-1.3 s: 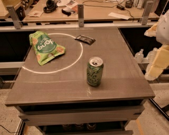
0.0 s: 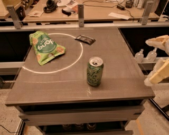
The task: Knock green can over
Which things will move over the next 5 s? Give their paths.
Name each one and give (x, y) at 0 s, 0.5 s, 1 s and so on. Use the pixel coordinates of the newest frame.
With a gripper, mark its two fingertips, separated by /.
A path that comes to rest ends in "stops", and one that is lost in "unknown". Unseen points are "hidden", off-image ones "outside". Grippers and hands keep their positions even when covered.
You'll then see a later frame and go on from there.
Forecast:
robot gripper: (146, 42)/(145, 83) (141, 43)/(142, 86) (135, 46)/(138, 89) (129, 50)/(131, 90) (123, 55)/(124, 90) (120, 55)/(120, 91) (116, 58)/(117, 93) (111, 57)/(110, 91) (103, 58)/(104, 91) (95, 59)/(97, 90) (91, 63)/(91, 85)

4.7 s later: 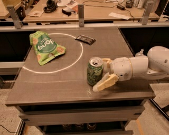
green soda can: (95, 72) (94, 70) (95, 64) (96, 56) (95, 55) (96, 59) (99, 65) (99, 70) (99, 74) stops
robot gripper: (93, 60)/(94, 89) (90, 64)/(89, 83) (90, 60)/(89, 75) (88, 53)/(91, 69) (86, 51)/(94, 68) (86, 53)/(98, 71) (90, 59)/(103, 74) (91, 63)/(104, 77) (91, 66)/(104, 79) stops

